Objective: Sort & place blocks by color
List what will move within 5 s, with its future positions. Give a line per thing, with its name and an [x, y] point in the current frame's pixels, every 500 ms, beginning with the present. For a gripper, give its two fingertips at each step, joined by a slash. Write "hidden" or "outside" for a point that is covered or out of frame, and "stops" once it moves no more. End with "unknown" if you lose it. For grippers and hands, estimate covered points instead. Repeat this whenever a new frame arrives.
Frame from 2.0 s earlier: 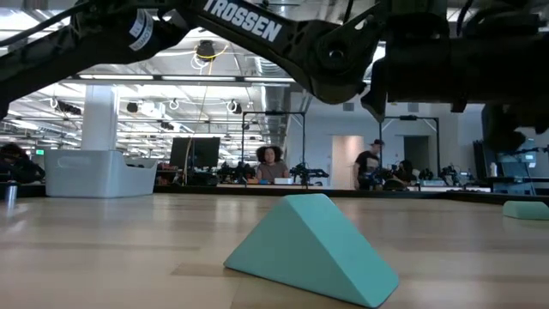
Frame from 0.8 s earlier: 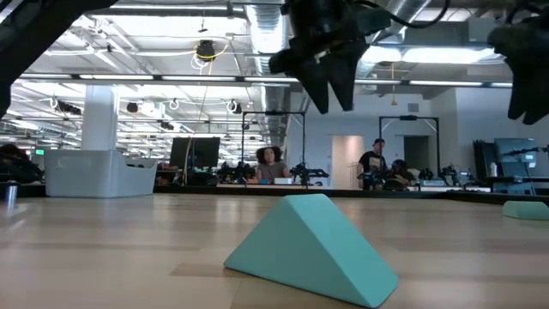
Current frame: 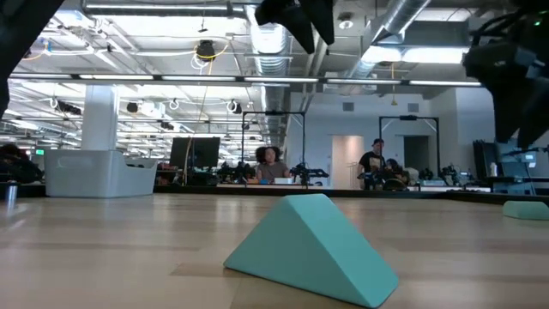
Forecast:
teal rounded block: [527, 210] [527, 210] [527, 210] [527, 210] [522, 210] [474, 185] [349, 87] [300, 58] [299, 58] [303, 61] [311, 59]
robot's left gripper: [311, 51]/[327, 43] [298, 92]/[311, 89] [282, 122]/[290, 121] [260, 107]/[266, 91] [260, 106]/[265, 94] [248, 114]/[252, 98] [299, 96]/[302, 62] [312, 79]/[314, 40] [313, 80]/[319, 54] [318, 73]/[320, 66] [335, 52]/[336, 45]
robot's right gripper: [500, 143]/[523, 148] [523, 169]/outside [522, 168]/outside [502, 182]/outside [506, 228]/outside [455, 195]/[472, 197] [346, 89]/[354, 98] [298, 69]/[306, 75] [301, 70]/[310, 71] [302, 69]/[311, 70] outside/[358, 1]

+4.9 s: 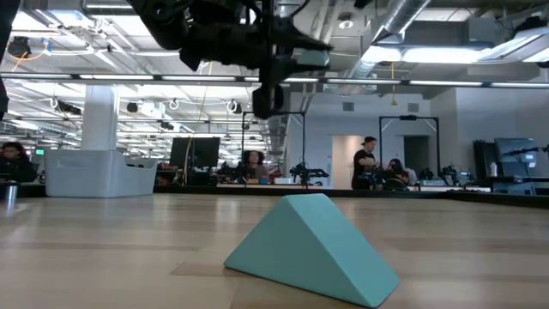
robot's left gripper: [328, 66]/[329, 58] outside outside outside outside outside outside outside outside outside [544, 40]/outside
robot's right gripper: [336, 10]/[352, 21] outside outside outside outside/[425, 4] outside/[416, 7] outside/[408, 3] outside/[412, 5] outside/[413, 2] outside outside

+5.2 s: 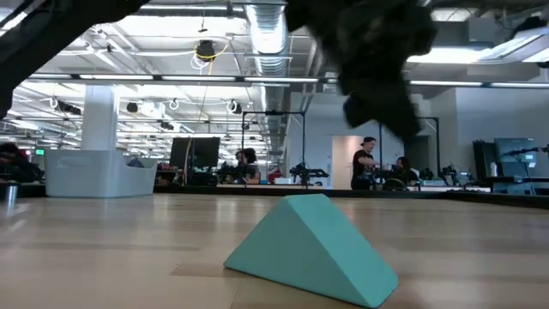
teal triangular block: [311, 251] [311, 251] [311, 251] [311, 251] [303, 255] [347, 231] [360, 96] [376, 47] [395, 27] [375, 10] [352, 9]
robot's left gripper: [428, 131]/[434, 120] [291, 101]/[289, 89] [235, 46]/[228, 29] [231, 71]/[209, 44] [224, 106]/[198, 82] [228, 101]/[222, 57] [273, 57]/outside [355, 40]/outside [364, 46]/outside [374, 41]/outside [373, 35]/outside
robot's right gripper: outside outside [321, 5]/[332, 31] [275, 58]/[306, 141] [290, 248]/[332, 264] [338, 243]/[346, 247] [376, 93]/[377, 102] [382, 41]/[382, 51] [418, 34]/[415, 42] [387, 20]/[387, 27] [358, 13]/[359, 19]

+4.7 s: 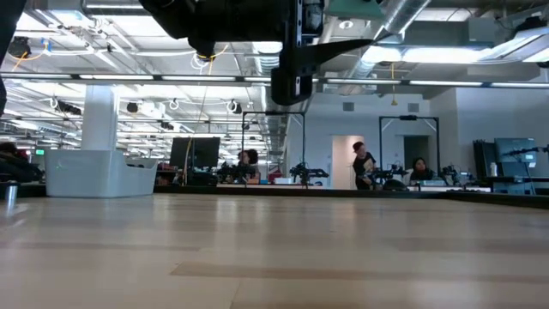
robot's left gripper: [373, 42]/outside [374, 26]/[376, 5] [374, 41]/[377, 21] outside outside outside outside outside outside outside outside
robot's right gripper: [367, 10]/[368, 18] [360, 15]/[361, 21] outside outside outside outside outside outside outside outside outside

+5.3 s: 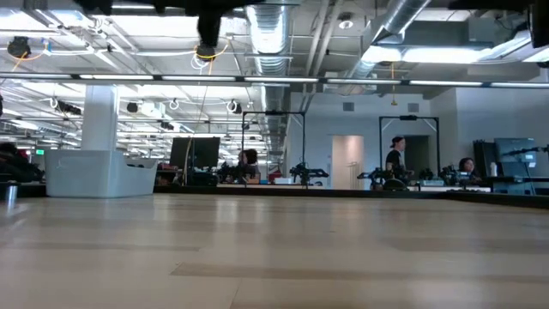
robot's left gripper: outside [258, 41]/[258, 41] [222, 27]/[222, 27] [212, 32]/[212, 32] [186, 39]/[186, 39] [168, 46]/[168, 46] [163, 58]/[163, 58] [148, 75]/[148, 75] [149, 80]/[149, 80] stops
robot's right gripper: outside [362, 76]/[363, 76] [290, 13]/[290, 13] outside outside [448, 12]/[447, 12] [437, 49]/[437, 49] [441, 65]/[440, 66] [431, 80]/[430, 81] stops

